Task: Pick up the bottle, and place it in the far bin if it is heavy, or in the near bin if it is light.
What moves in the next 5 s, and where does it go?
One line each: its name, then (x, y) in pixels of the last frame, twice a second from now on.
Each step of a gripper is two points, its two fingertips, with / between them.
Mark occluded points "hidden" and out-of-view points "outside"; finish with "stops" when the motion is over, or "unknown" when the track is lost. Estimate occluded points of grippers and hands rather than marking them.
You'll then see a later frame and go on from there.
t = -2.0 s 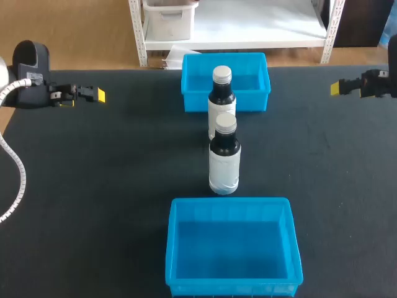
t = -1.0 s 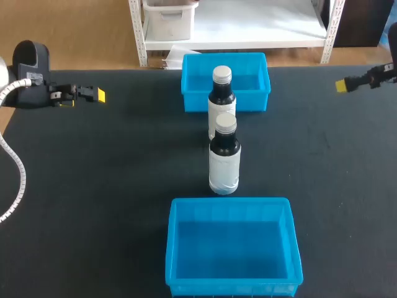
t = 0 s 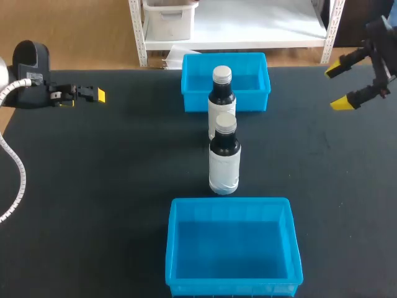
dark bottle with white label: (225, 157) (225, 157) (225, 157) (225, 157) (225, 157) (225, 157) (225, 157) (225, 157) (225, 153) (224, 138) (220, 147)
robot's right gripper: (333, 105)/(328, 76) (301, 120)/(291, 94) (262, 140)/(259, 112) (238, 151)/(234, 122) (224, 155)/(221, 126) (220, 154)/(218, 126) (219, 152)/(218, 125) (218, 148)/(217, 130) (217, 144)/(216, 130) (218, 122)/(217, 107) (212, 135)/(209, 116)

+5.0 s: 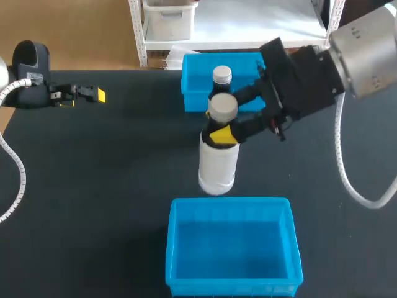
dark bottle with white label: (220, 147) (214, 175) (208, 204) (207, 210) (204, 212) stops
robot's right gripper: (212, 135)/(209, 116) (206, 175)/(202, 155) (201, 196)/(196, 177) (199, 203)/(194, 184) (196, 206)/(191, 188) (196, 206)/(190, 188) (215, 208)/(206, 172) (267, 160)/(267, 128) (272, 118)/(272, 89) (250, 102)/(250, 77) (231, 100)/(229, 76)

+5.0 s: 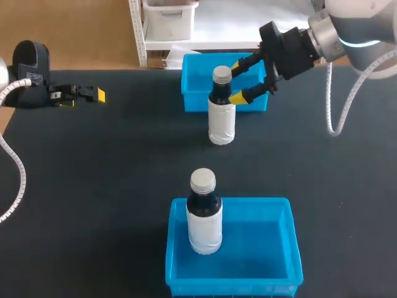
dark bottle with white label: (222, 109) (222, 109) (222, 109) (223, 108) (232, 112) (248, 120) (265, 127) (269, 149) (265, 181) (261, 199) (259, 207)
robot's right gripper: (231, 100)/(229, 76) (220, 101)/(218, 77) (217, 100)/(216, 79) (216, 95)/(215, 84) (221, 89)/(220, 77) (241, 78)/(239, 66) (266, 95)/(262, 82) (263, 146)/(258, 129) (259, 175)/(257, 155) (258, 195)/(255, 176) (254, 199)/(250, 181)

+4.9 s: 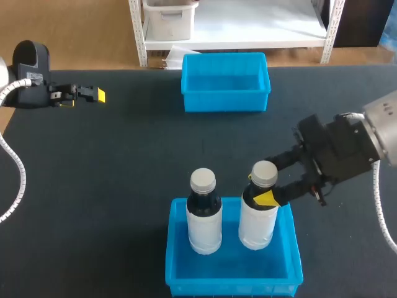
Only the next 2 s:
robot's right gripper: (255, 199)/(251, 180) (254, 199)/(250, 181) (253, 202)/(249, 184) (254, 208)/(248, 181) (282, 201)/(274, 163)

